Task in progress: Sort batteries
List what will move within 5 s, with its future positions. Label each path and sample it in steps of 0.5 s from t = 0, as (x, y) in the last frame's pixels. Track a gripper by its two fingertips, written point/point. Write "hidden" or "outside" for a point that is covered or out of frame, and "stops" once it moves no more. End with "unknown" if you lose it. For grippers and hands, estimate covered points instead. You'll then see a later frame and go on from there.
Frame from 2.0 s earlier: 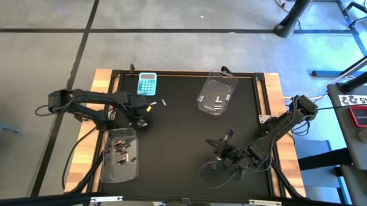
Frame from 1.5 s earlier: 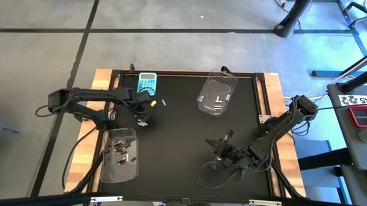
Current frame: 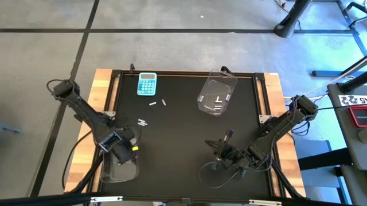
left gripper: (124, 157)/(128, 155) (125, 157)/(129, 156) (125, 155)/(130, 153) (131, 151)/(137, 148) (143, 148)/(146, 144) (155, 145)/(155, 140) (158, 144)/(156, 139) (157, 145)/(156, 139) (157, 145)/(156, 140) stops
right gripper: (205, 141)/(205, 140) (204, 142)/(205, 140) (204, 142)/(204, 140) (195, 134)/(196, 132) (180, 122)/(182, 119) (166, 110)/(168, 106) (164, 111)/(166, 107) (166, 115)/(167, 112) (171, 117)/(172, 115) (191, 114)/(192, 111) (206, 108)/(208, 106)

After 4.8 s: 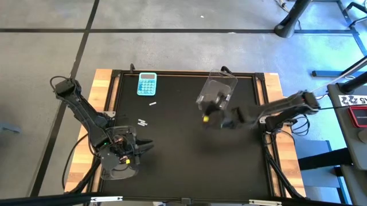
left gripper: (154, 145)/(153, 140) (154, 145)/(153, 140) (154, 145)/(153, 140) (154, 145)/(153, 140) (154, 142)/(153, 137) (153, 133)/(153, 128) (152, 121)/(154, 116) (150, 110)/(154, 105) stops
right gripper: (203, 112)/(205, 109) (211, 102)/(213, 100) (209, 104)/(211, 101) (208, 104)/(211, 100) (210, 106)/(214, 99) (208, 115)/(210, 108) (201, 129)/(202, 122) (193, 143)/(194, 136) stops

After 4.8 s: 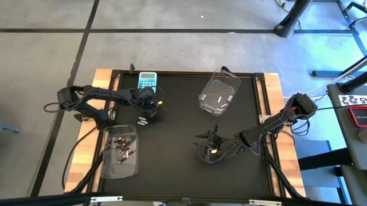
small white battery: hidden hidden hidden (178, 144) (179, 145) (179, 146) (182, 142) hidden hidden hidden (210, 106)
left gripper: (150, 109)/(153, 105) (156, 114)/(158, 112) (167, 127)/(168, 125) (177, 141)/(177, 139) (180, 145)/(180, 143) (181, 146)/(181, 144) (181, 144)/(182, 140) (177, 147)/(181, 137) (176, 146)/(179, 137) (169, 139)/(168, 130) (161, 131)/(157, 123)
right gripper: (193, 143)/(194, 136) (192, 144)/(193, 136) (190, 146)/(190, 138) (188, 148)/(188, 140) (183, 148)/(183, 141) (179, 147)/(179, 144) (185, 139)/(185, 136) (208, 103)/(209, 101) (212, 101)/(214, 99) (212, 99)/(215, 95) (213, 97)/(216, 92)

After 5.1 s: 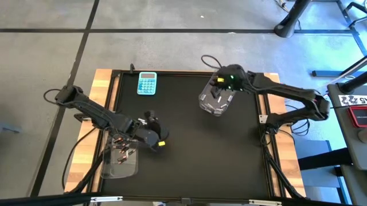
small white battery: (142, 120) hidden hidden hidden hidden hidden hidden hidden hidden hidden (154, 113)
left gripper: (159, 129)/(154, 121) (151, 128)/(150, 120) (143, 126)/(146, 118) (143, 125)/(145, 120) (146, 124)/(148, 121) (154, 123)/(156, 119) (160, 121)/(162, 118) (161, 120)/(163, 115) (162, 119)/(164, 113) (161, 117)/(164, 110) (159, 115)/(162, 109)
right gripper: (213, 96)/(217, 92) (209, 113)/(212, 107) (205, 130)/(206, 123) (205, 130)/(206, 123) (205, 130)/(206, 123) (204, 133)/(205, 126) (202, 136)/(203, 129) stops

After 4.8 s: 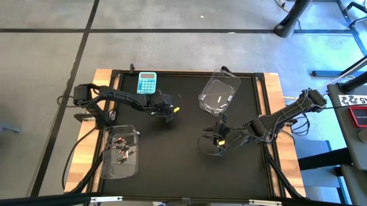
left gripper: (159, 116)/(162, 109) (159, 114)/(161, 111) (163, 118)/(164, 115) (178, 136)/(178, 134) (179, 145)/(179, 143) (177, 148)/(177, 146) stops
right gripper: (202, 136)/(203, 129) (202, 136)/(203, 129) (199, 139)/(200, 133) (188, 145)/(189, 138) (212, 155)/(214, 149) (239, 168)/(243, 163) (247, 171)/(251, 165) (244, 172)/(248, 166) (236, 168)/(240, 162) (235, 169)/(239, 163) (233, 167)/(237, 161)

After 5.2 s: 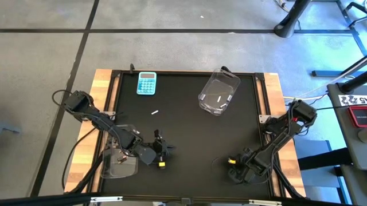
small white battery: hidden hidden hidden (216, 144) (214, 142) (207, 135) hidden hidden hidden hidden (213, 109)
left gripper: (175, 148)/(175, 146) (175, 148)/(175, 146) (175, 148)/(175, 147) (174, 149)/(174, 148) (174, 149)/(174, 148) (174, 149)/(174, 148) (174, 149)/(174, 148) (174, 150)/(174, 148) (174, 150)/(174, 148) (174, 150)/(174, 148) (170, 144)/(170, 141)
right gripper: (232, 167)/(237, 161) (221, 152)/(225, 146) (214, 150)/(219, 144) (214, 148)/(218, 142) (213, 143)/(214, 141) (206, 136)/(208, 134) (205, 104)/(206, 101) (210, 101)/(212, 99) (210, 103)/(213, 100) (208, 102)/(213, 97) (213, 97)/(217, 92)

